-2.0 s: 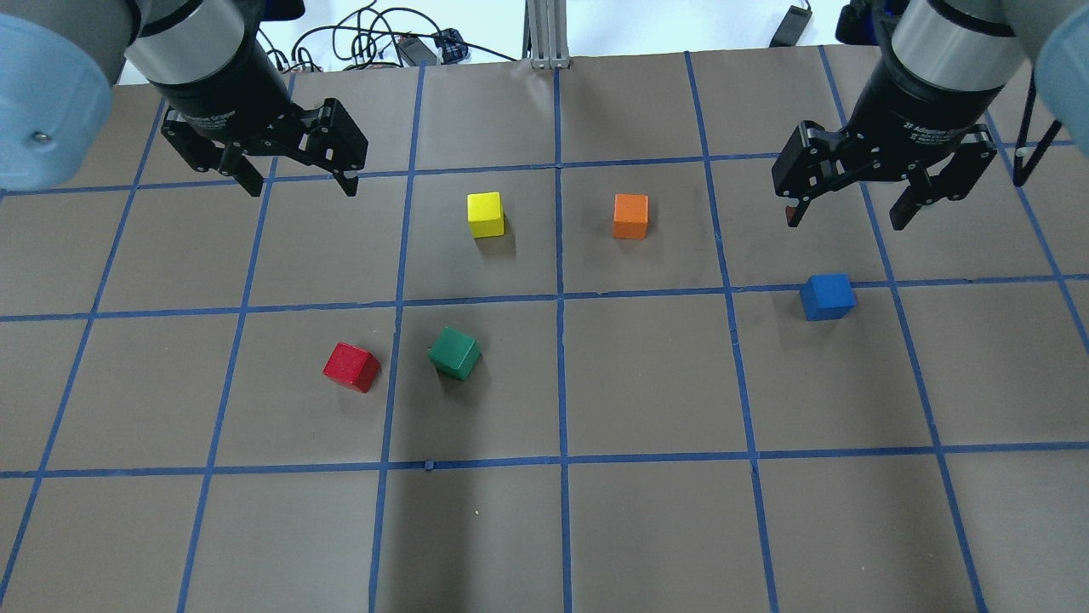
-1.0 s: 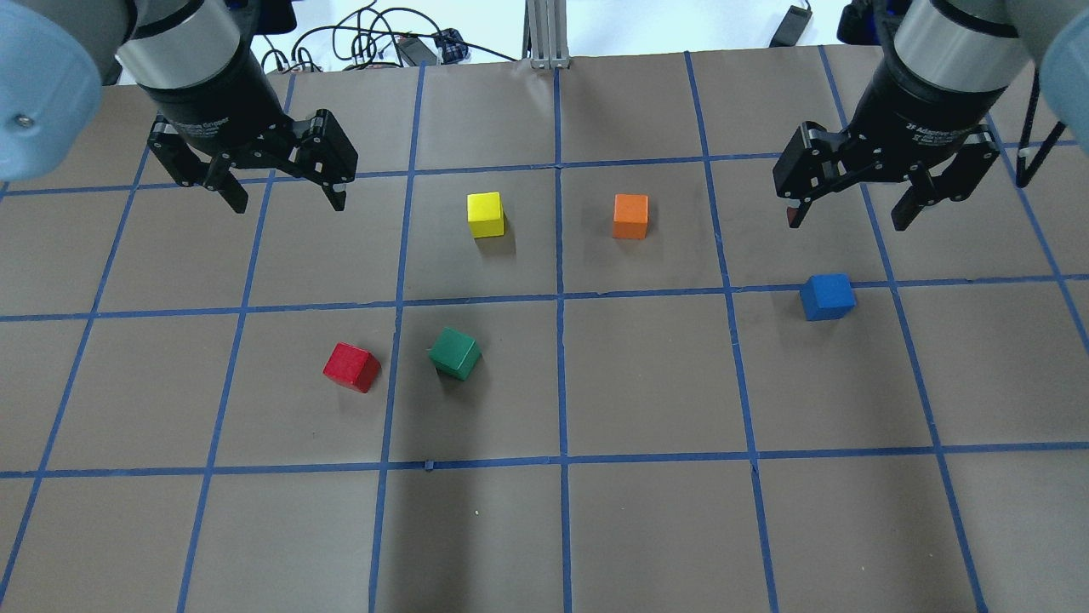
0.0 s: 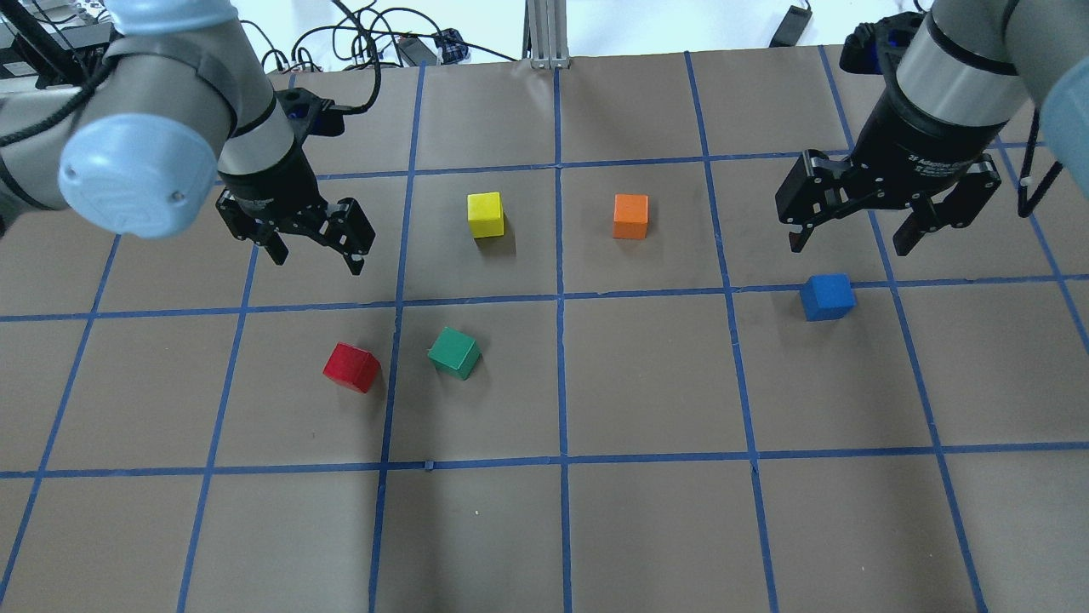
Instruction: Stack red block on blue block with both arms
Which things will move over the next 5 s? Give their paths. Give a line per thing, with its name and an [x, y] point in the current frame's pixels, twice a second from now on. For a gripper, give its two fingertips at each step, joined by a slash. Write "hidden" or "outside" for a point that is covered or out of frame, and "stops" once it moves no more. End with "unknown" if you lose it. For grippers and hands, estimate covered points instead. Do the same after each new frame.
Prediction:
red block: [352, 366] [352, 366] [352, 366] [351, 368] [345, 361] [378, 305] [475, 250] [531, 268] [558, 275] stops
robot's left gripper: [284, 258]/[355, 266] [299, 319]/[357, 334] [314, 350]/[369, 366] [320, 358]/[372, 373] [332, 358]/[364, 366] [357, 304]/[392, 308] [454, 251]/[490, 249] [526, 264]/[561, 260] [539, 282]/[573, 279] [523, 258]/[577, 255] [433, 206]/[499, 208]

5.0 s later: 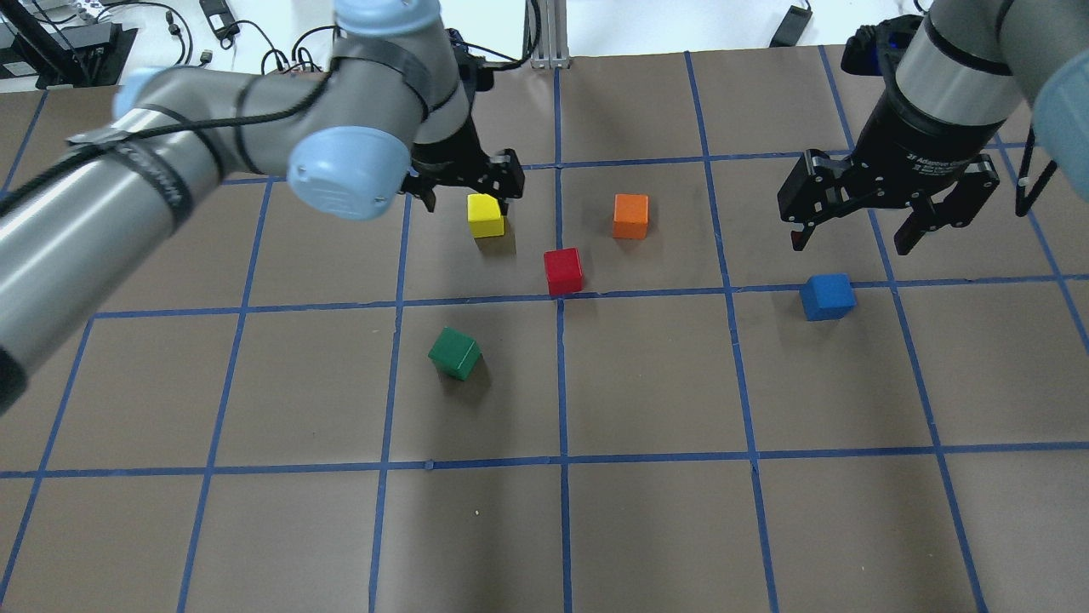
red block: [563, 272] [563, 272] [563, 272] [563, 272] [563, 272] [563, 272] [563, 272] [563, 272] [567, 263] [632, 252] [721, 240]
robot's left gripper: [433, 206]/[499, 208] [292, 189]/[372, 194] [256, 178]/[343, 182] [254, 165]/[342, 168] [259, 170]/[346, 172] stops
robot's right gripper: [799, 242]/[894, 246] [782, 217]/[870, 225] [703, 207]/[782, 223] [626, 211]/[697, 220] [583, 226]/[650, 230] [557, 247]/[619, 248] [540, 263]/[599, 261] [539, 269]/[597, 267] [552, 263]/[586, 262] [590, 240]/[627, 241] [695, 225]/[737, 228]

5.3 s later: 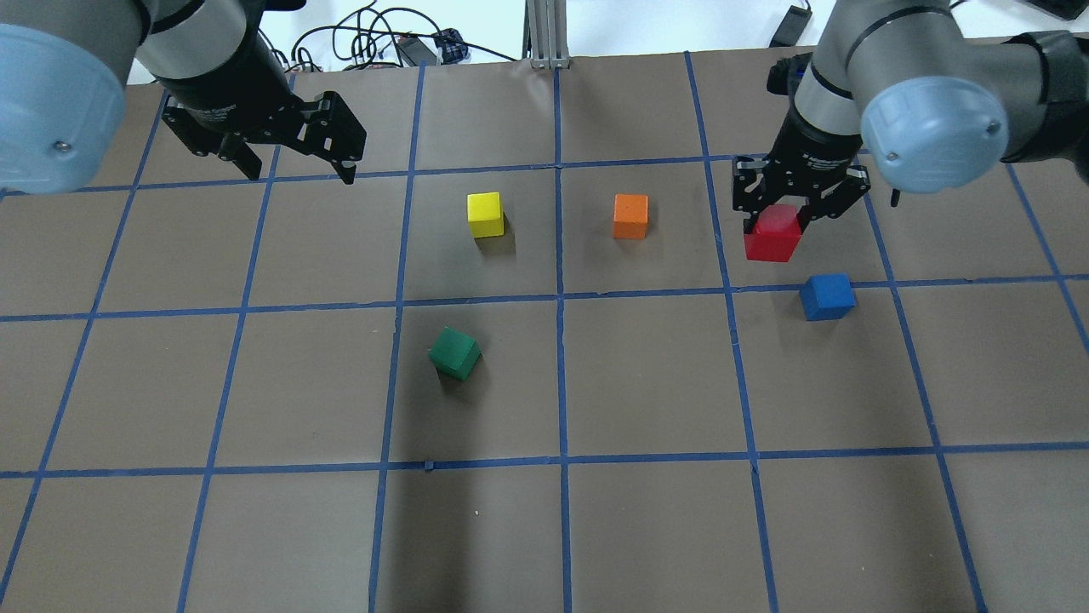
red block: [773, 233] [823, 248] [859, 263] [857, 276] [852, 281] [847, 284] stops
robot's right gripper: [752, 226]/[795, 230] [813, 235]/[855, 235] [844, 259]/[883, 255] [838, 273]/[875, 267] [831, 279]/[868, 274] [829, 278]/[866, 274] [828, 279]/[866, 277] [820, 271]/[884, 273] [850, 224]/[923, 226] [844, 193]/[929, 199] [774, 207]/[860, 213]

